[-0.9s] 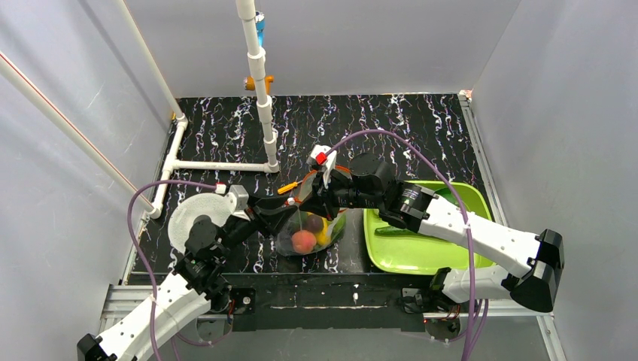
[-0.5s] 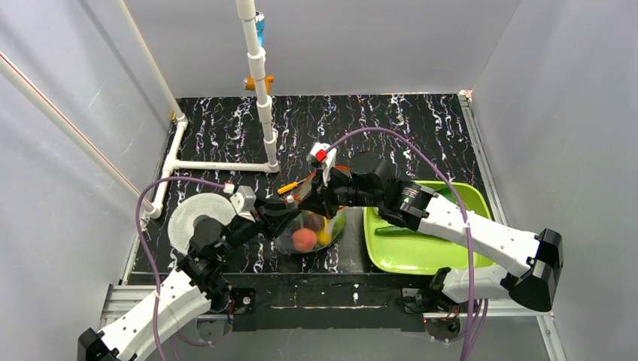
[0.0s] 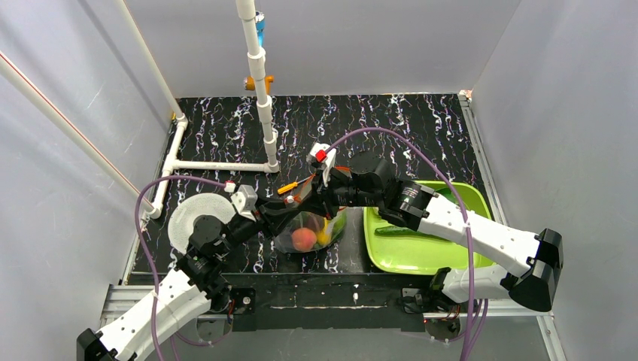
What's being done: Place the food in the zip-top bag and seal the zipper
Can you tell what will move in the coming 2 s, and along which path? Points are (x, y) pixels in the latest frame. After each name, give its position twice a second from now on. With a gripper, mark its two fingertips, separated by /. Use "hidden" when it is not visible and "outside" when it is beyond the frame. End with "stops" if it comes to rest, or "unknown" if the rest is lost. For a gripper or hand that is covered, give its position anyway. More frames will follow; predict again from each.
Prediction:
robot's left gripper: (296, 201)/(300, 207) (297, 207)/(298, 208) (300, 214)/(300, 216) stops
robot's right gripper: (297, 206)/(297, 206) (297, 208)/(302, 195) (293, 226)/(290, 198) (286, 222)/(284, 208) (287, 216)/(287, 215)

